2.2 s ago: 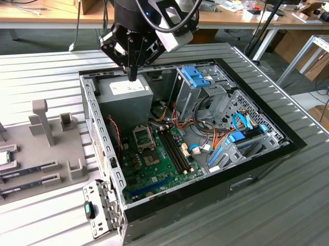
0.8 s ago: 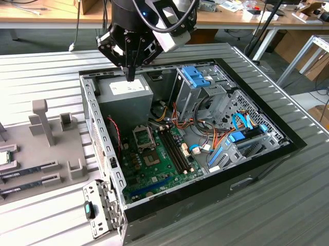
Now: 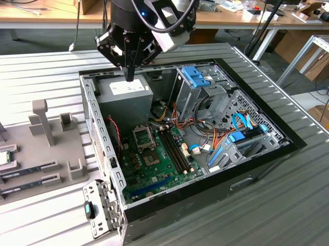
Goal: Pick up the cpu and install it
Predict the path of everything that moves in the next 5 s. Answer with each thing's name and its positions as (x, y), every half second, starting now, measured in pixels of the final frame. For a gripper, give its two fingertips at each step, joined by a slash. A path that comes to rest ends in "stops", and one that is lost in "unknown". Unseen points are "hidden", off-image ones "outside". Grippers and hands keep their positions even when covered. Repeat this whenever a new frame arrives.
gripper: (130, 79)/(130, 79) (129, 80)/(129, 80) (128, 80)/(128, 80) (127, 80)/(127, 80) (127, 80)/(126, 80) (126, 80)/(126, 80) (125, 80)/(125, 80) stops

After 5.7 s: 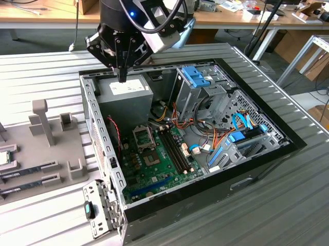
gripper: (123, 80)/(122, 80) (122, 80)/(122, 80) (122, 80)/(122, 81) (121, 81)/(121, 81) (121, 81)/(120, 81) (120, 81)/(119, 81) (118, 81)/(118, 81) (116, 81)/(116, 81) (115, 81)/(114, 81) stops

